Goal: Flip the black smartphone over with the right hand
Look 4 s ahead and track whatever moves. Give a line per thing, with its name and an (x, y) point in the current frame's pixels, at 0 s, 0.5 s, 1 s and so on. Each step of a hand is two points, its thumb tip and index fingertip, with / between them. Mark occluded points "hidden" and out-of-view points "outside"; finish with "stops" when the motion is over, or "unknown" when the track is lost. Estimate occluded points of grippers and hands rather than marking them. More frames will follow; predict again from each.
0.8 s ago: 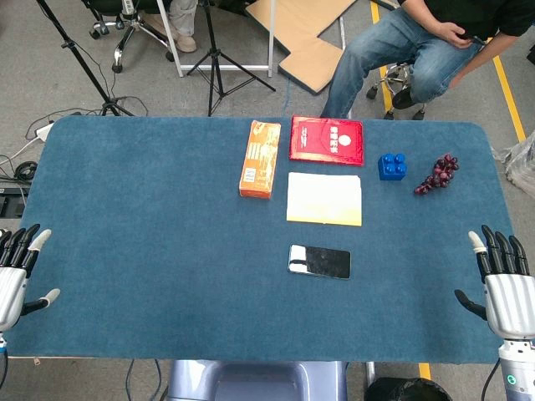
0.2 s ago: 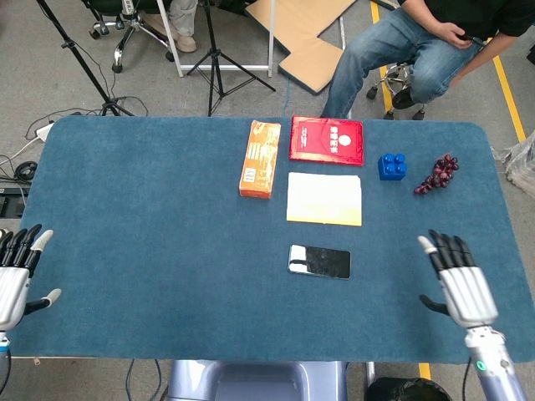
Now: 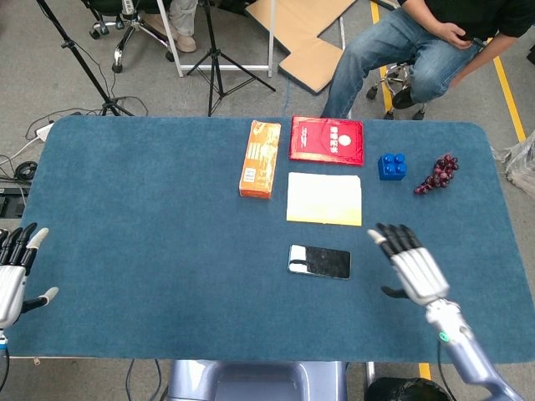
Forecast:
black smartphone: (319, 261) (319, 261) (319, 261) (319, 261) (320, 259) (318, 264) (312, 286) (317, 261) (317, 261)
right robot hand: (383, 288)/(369, 231) (321, 276)/(298, 234) (318, 282)/(294, 245) (323, 279)/(301, 244) (327, 276)/(306, 243) (325, 281)/(310, 252) (319, 301)/(305, 275) (344, 247)/(329, 231) (347, 230)/(337, 205)

